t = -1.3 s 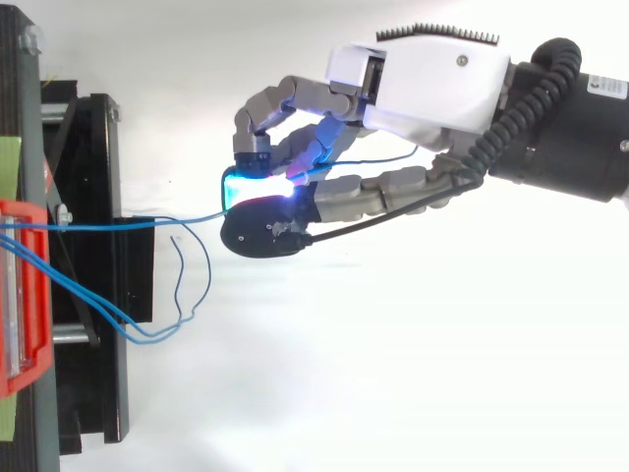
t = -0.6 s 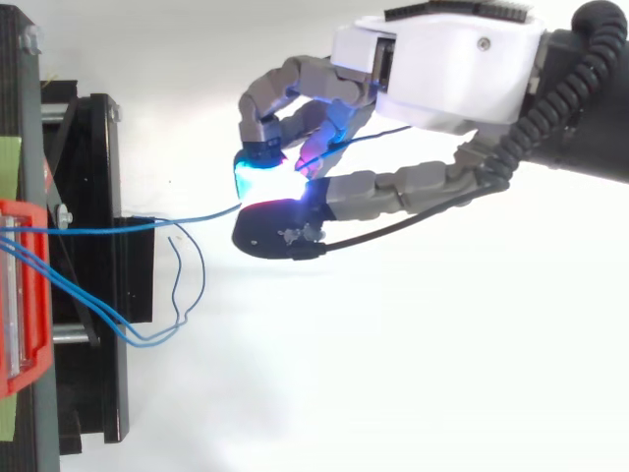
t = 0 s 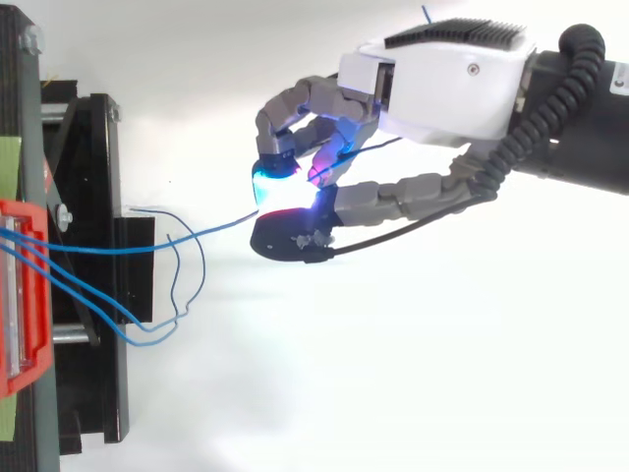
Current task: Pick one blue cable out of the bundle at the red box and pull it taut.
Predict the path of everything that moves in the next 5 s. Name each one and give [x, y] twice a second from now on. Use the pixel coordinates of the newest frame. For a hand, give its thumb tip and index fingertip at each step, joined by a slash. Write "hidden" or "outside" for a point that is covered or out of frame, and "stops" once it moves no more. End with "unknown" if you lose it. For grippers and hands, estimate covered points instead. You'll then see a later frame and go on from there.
blue cable: [242, 220] [234, 240] [254, 242] [258, 245] [263, 248] stops
five-fingered robot hand: [258, 234]/[269, 209] [252, 252]/[259, 226] [309, 252]/[305, 234] [339, 252]/[327, 241] [370, 252]/[350, 248] [395, 253]/[368, 254] stops

